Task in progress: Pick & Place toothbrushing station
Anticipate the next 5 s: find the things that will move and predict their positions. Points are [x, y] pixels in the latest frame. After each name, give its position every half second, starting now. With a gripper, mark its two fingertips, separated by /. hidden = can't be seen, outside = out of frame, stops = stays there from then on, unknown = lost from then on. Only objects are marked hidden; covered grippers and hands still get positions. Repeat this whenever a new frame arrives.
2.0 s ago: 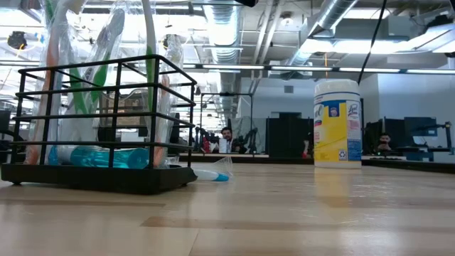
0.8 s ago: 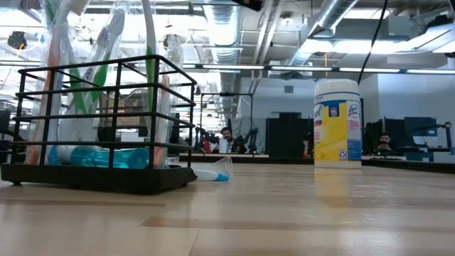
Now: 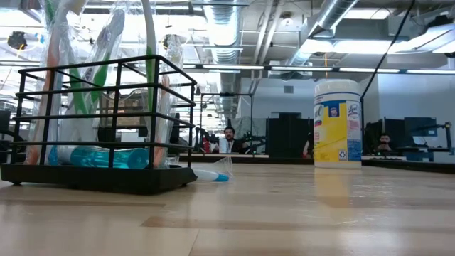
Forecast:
robot's right gripper: outside outside outside/[263, 7] outside outside outside outside outside outside outside outside

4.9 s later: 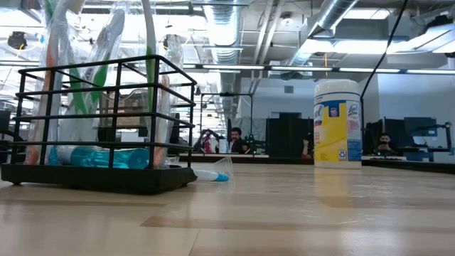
teal mouthwash bottle: hidden hidden hidden hidden hidden hidden [156, 4] [147, 7] [145, 8] [143, 8] [137, 23]
robot's right gripper: outside outside outside outside outside outside outside outside outside outside [152, 18]/[151, 24]

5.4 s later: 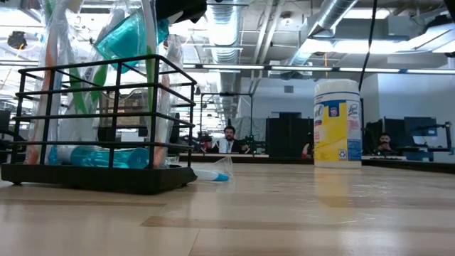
teal mouthwash bottle: [132, 38] [129, 37] [133, 31] [131, 25] [132, 27] [135, 21] [125, 15] [115, 9] [107, 25] [121, 36] [129, 45]
robot's right gripper: [150, 18]/[149, 24] [149, 18]/[148, 24] [149, 15]/[146, 17] [153, 7]/[148, 4] [152, 10]/[147, 8] [157, 1]/[152, 2] outside outside outside/[118, 0] [144, 16]/[139, 20] [151, 30]/[145, 31]

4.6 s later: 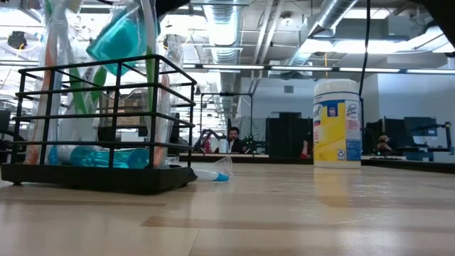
teal mouthwash bottle: [124, 38] [131, 47] [128, 78] [127, 74] [127, 73] [124, 72] [124, 73] [121, 89] [105, 150] stops
robot's right gripper: [144, 17]/[139, 21] [150, 31]/[144, 33] [146, 60]/[139, 59] [146, 56]/[138, 55] [147, 55]/[138, 54] [146, 55]/[137, 53] [144, 54]/[135, 52] [144, 55]/[135, 53] [142, 53]/[136, 53] [136, 31]/[134, 30] outside

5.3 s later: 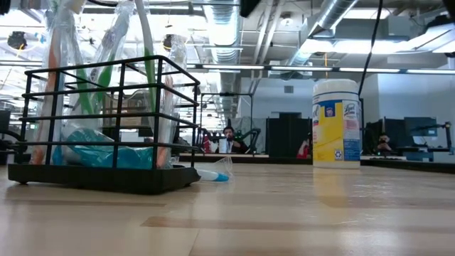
robot's left gripper: outside outside [151, 69]/[150, 69] [145, 132]/[145, 132] [142, 143]/[141, 144] [133, 159]/[129, 162] [131, 158]/[131, 158] [136, 151]/[136, 151] [135, 150]/[130, 153] [129, 164]/[122, 168] [128, 160]/[128, 160]
robot's right gripper: [247, 13]/[244, 17] [257, 27]/[255, 30] [259, 7]/[258, 10] [264, 6]/[262, 9] [261, 6]/[260, 9] [255, 3]/[254, 7] [254, 3]/[253, 6] [254, 3]/[252, 6] [252, 2]/[251, 6] outside/[245, 3] outside/[244, 2]

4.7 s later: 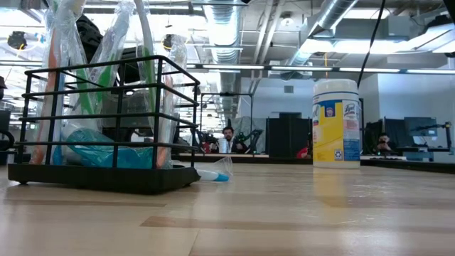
plastic-wrapped toothbrush: [146, 165] [146, 165] [146, 165] [146, 165] [146, 164] [148, 152] [143, 98] [144, 43] [141, 18] [141, 8] [141, 7]
robot's left gripper: [129, 162]/[128, 162] [130, 158]/[130, 158] [133, 141]/[131, 142] [127, 158]/[119, 161] [127, 164]/[125, 164] [131, 153]/[130, 153] [147, 103]/[147, 103] [149, 35]/[149, 35] outside outside outside
robot's right gripper: outside/[245, 3] outside/[244, 2] outside/[242, 2] outside outside outside/[237, 0] outside outside outside outside outside

